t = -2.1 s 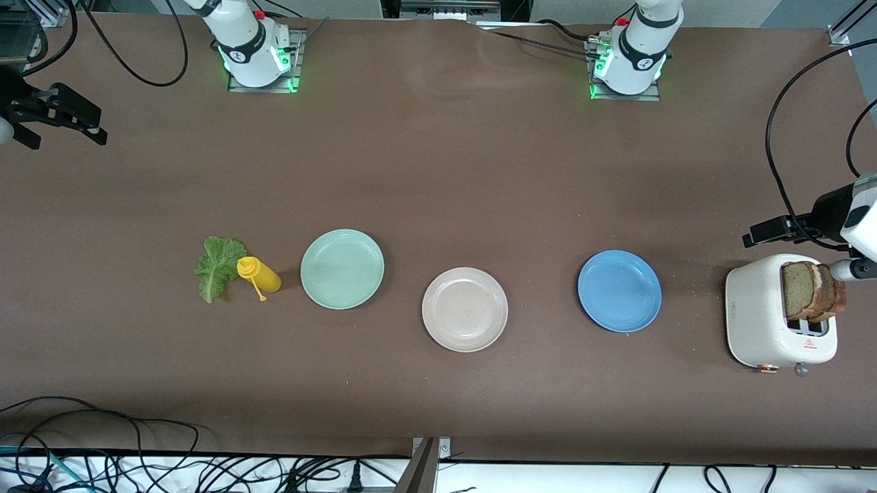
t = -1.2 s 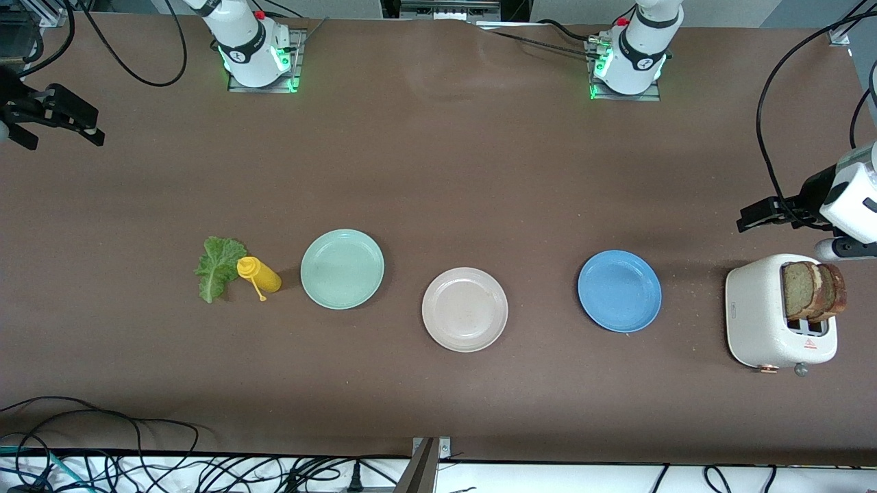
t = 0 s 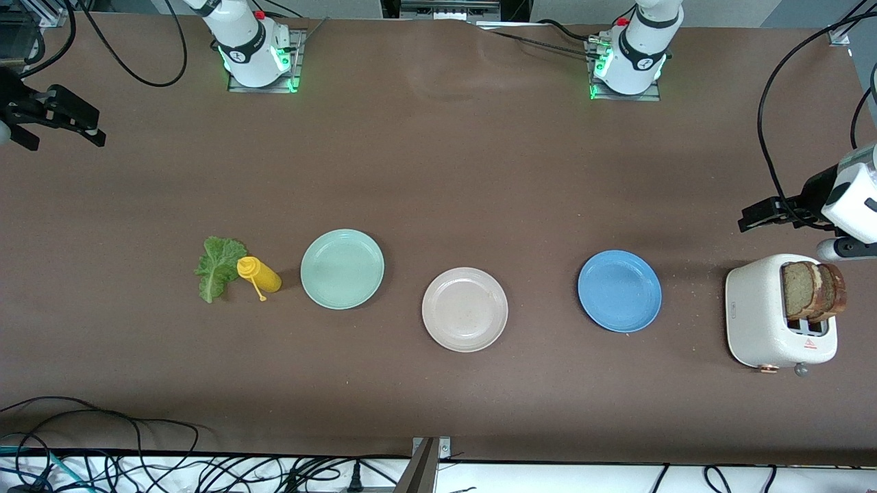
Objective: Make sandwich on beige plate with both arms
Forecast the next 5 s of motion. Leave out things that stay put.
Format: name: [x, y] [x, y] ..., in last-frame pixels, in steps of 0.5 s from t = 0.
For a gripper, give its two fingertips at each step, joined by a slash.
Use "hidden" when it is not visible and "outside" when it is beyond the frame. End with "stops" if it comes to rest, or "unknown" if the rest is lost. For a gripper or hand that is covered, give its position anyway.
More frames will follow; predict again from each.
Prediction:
robot's right gripper: [39, 145]/[100, 141] [39, 145]/[100, 142] [39, 145]/[100, 142] [31, 145]/[92, 142] [25, 144]/[86, 142] [24, 144]/[85, 143] [24, 144]/[85, 143] [19, 144]/[80, 143] stops

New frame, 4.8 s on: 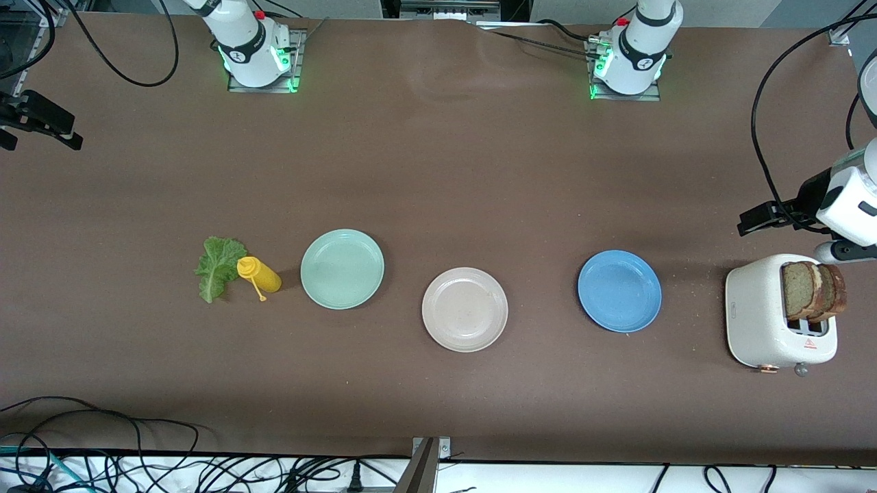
robot's left gripper: [741, 230]/[791, 225] [741, 230]/[790, 225] [740, 230]/[790, 225] [741, 230]/[791, 225] [741, 231]/[790, 225] [745, 233]/[795, 228] [750, 233]/[800, 228] [756, 233]/[806, 228] [770, 235]/[820, 231] [787, 252]/[841, 250] [802, 287]/[855, 289]
robot's right gripper: [16, 145]/[77, 145] [19, 146]/[79, 146] [33, 153]/[91, 153] [61, 183]/[115, 183] [87, 208]/[137, 208] [68, 183]/[120, 183] [57, 162]/[111, 161] [58, 162]/[112, 161] [59, 166]/[113, 165] [62, 167]/[115, 166] [72, 178]/[123, 177]

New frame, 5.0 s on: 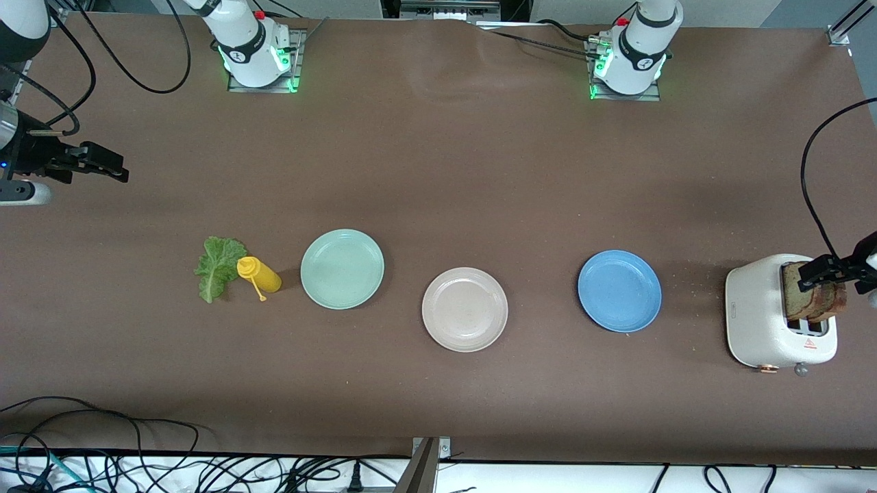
light brown bread slice: [802, 292] [802, 292] [801, 292] [799, 292] [801, 293] [793, 285] [726, 264] [652, 255] [561, 283] [469, 311] [457, 311]
robot's left gripper: [802, 287]/[855, 289] [788, 299]/[838, 301] [788, 296]/[836, 299] [795, 299]/[817, 300] [802, 300]/[810, 300] [829, 284]/[835, 285] [801, 257]/[807, 258] [644, 269]/[648, 267] [523, 310]/[526, 308] [480, 317]/[482, 315] [469, 315]/[472, 313]

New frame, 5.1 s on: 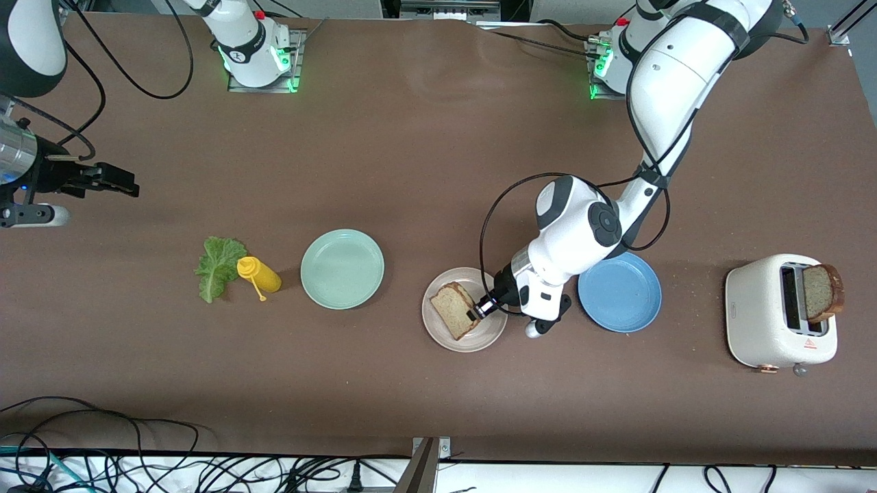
green lettuce leaf: [219, 267] [219, 267] [219, 267] [219, 267] [219, 267] [219, 267] [219, 267] [218, 267] [202, 266] [221, 255] [275, 244]
robot's left gripper: [468, 315]/[471, 313] [465, 317]/[473, 310] [480, 327]/[502, 309] [534, 328]/[562, 310] [611, 312]/[651, 299] [660, 301]/[707, 294] [674, 298]/[722, 292] [684, 295]/[733, 290] stops
robot's right gripper: [84, 193]/[134, 192] [113, 201]/[160, 199] [126, 207]/[172, 203] [143, 235]/[186, 232] [148, 268]/[188, 268] [178, 275]/[214, 280] [189, 283]/[221, 287] [199, 289]/[206, 289] [187, 291]/[189, 291] [154, 267]/[156, 267] [186, 237]/[188, 238]

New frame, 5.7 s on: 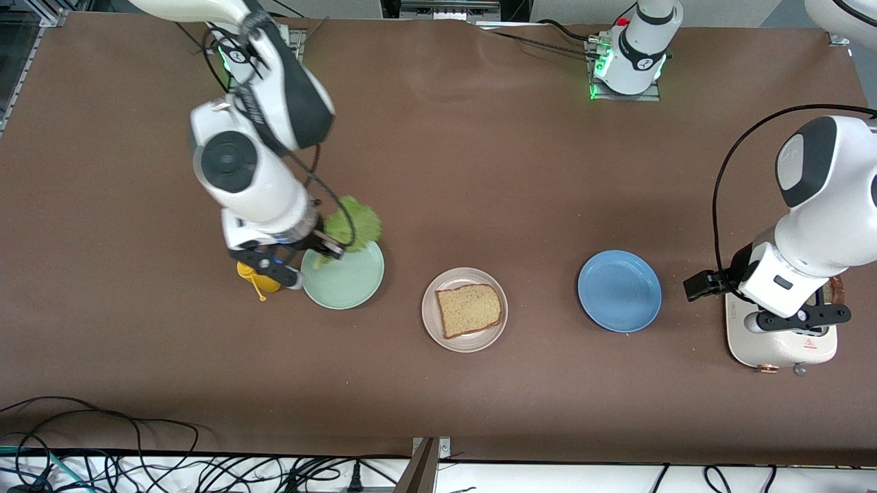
green lettuce leaf: [348, 229] [434, 259] [465, 294] stops
robot's left gripper: [689, 295]/[738, 289] [691, 295]/[739, 289] [691, 295]/[739, 289] [691, 295]/[739, 289] [691, 295]/[739, 289] [696, 295]/[746, 290] [775, 289]/[829, 291] [829, 284]/outside [815, 295]/[864, 297] [808, 299]/[849, 300] [821, 302]/[831, 302]
robot's right gripper: [323, 251]/[324, 252] [414, 275]/[416, 276] [440, 305]/[441, 306] [441, 305]/[444, 309] [412, 296]/[433, 319] [333, 278]/[371, 299] [225, 259]/[273, 268] [149, 234]/[195, 231] [161, 235]/[195, 221] [190, 252]/[212, 228] [223, 282]/[238, 247]

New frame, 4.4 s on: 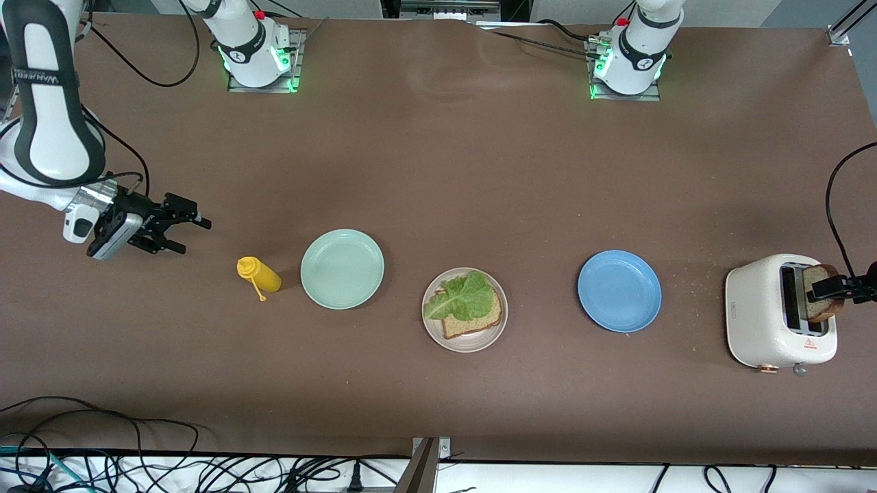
dark-crusted bread slice: [822, 292] [822, 292] [831, 294] [837, 285] [836, 275] [827, 264] [819, 252] stops
yellow mustard bottle: [259, 275] [259, 275] [260, 275] [263, 273] [266, 281] [270, 296] [274, 311] [315, 326] [339, 319] [347, 301] [369, 286]
robot's left gripper: [810, 298]/[853, 299] [818, 301]/[832, 302] [842, 301]/[848, 301] [859, 292]/[865, 293] [853, 277]/[859, 277] [843, 258]/[849, 259] [834, 256]/[840, 256] stops
robot's right gripper: [186, 250]/[209, 227] [219, 275]/[235, 241] [242, 301]/[254, 265] [260, 298]/[269, 262] [274, 290]/[279, 258] [279, 283]/[281, 276] [289, 315]/[291, 310] [333, 338]/[336, 335] [349, 326]/[351, 323] [347, 315]/[348, 312] [370, 298]/[370, 294]

